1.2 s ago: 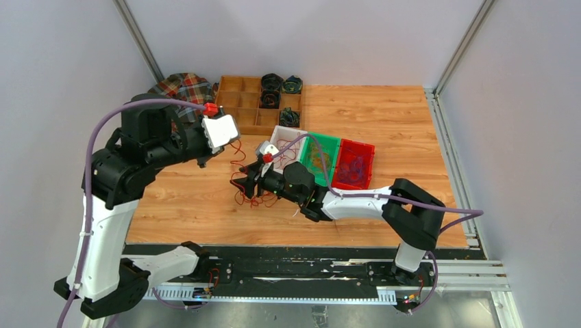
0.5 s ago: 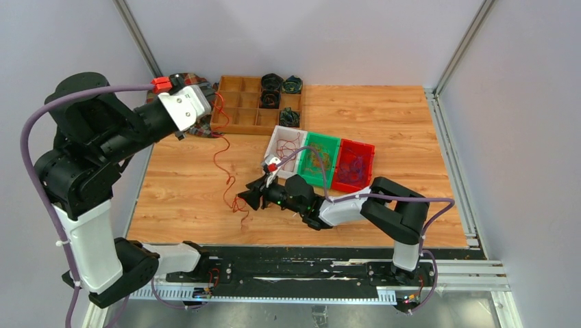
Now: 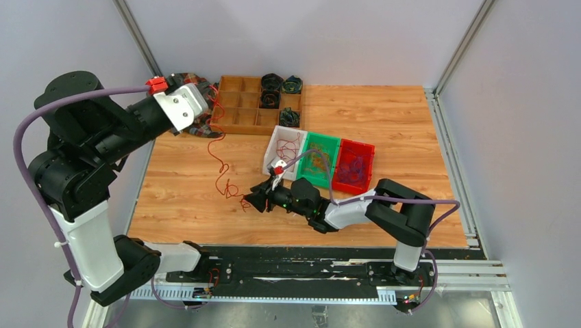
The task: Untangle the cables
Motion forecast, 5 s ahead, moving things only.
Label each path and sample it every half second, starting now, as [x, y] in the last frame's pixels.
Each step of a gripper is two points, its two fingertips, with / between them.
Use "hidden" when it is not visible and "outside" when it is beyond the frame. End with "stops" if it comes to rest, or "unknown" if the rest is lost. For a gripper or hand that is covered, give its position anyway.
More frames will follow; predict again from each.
long red cable: [221, 156] [229, 146] [238, 136] [269, 122] [282, 134] [286, 149] [287, 153] stops
short red cable: [245, 201] [256, 197] [268, 193] stops
robot's left gripper: [210, 85]/[210, 85] [212, 82]/[212, 82] [223, 71]/[224, 71] [253, 43]/[253, 43] [277, 45]/[277, 45] [290, 89]/[290, 89] [289, 114]/[289, 114] [283, 117]/[283, 117] [288, 142]/[288, 142] [288, 112]/[295, 136] [220, 109]/[241, 129]
robot's right gripper: [244, 196]/[249, 189] [246, 186]/[253, 176] [244, 174]/[253, 164] [279, 153]/[290, 145] [310, 163]/[322, 157] [324, 169]/[336, 165] [329, 169]/[341, 165] [333, 167]/[345, 165] [333, 167]/[345, 165] [333, 167]/[344, 165] [276, 180]/[288, 170]

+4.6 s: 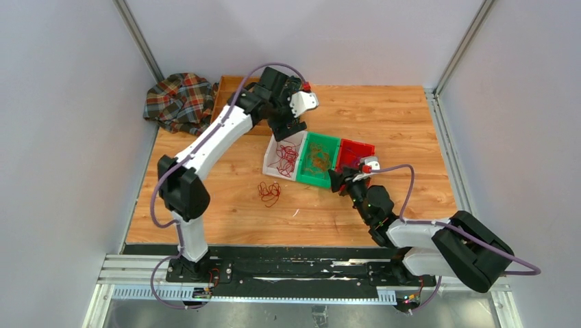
short red cable: [269, 193] [269, 193] hidden [258, 186] [259, 174] [261, 174] [270, 167] [280, 159] [286, 154] stops
robot's left gripper: [280, 110]/[290, 134] [203, 120]/[226, 138] [200, 152]/[220, 170] [210, 170]/[226, 190] [229, 169]/[241, 191] [237, 165]/[248, 187] [212, 153]/[234, 169] [199, 154]/[223, 166] [198, 155]/[223, 166] [197, 150]/[223, 158] [211, 169]/[234, 174]
robot's right gripper: [330, 168]/[342, 165] [262, 189]/[272, 178] [260, 197]/[265, 191] [256, 185]/[256, 185] [256, 170]/[256, 170] [259, 170]/[259, 170] [281, 138]/[281, 138] [285, 126]/[285, 126] [282, 135]/[285, 134] [303, 129]/[322, 122] [407, 171]/[428, 181]

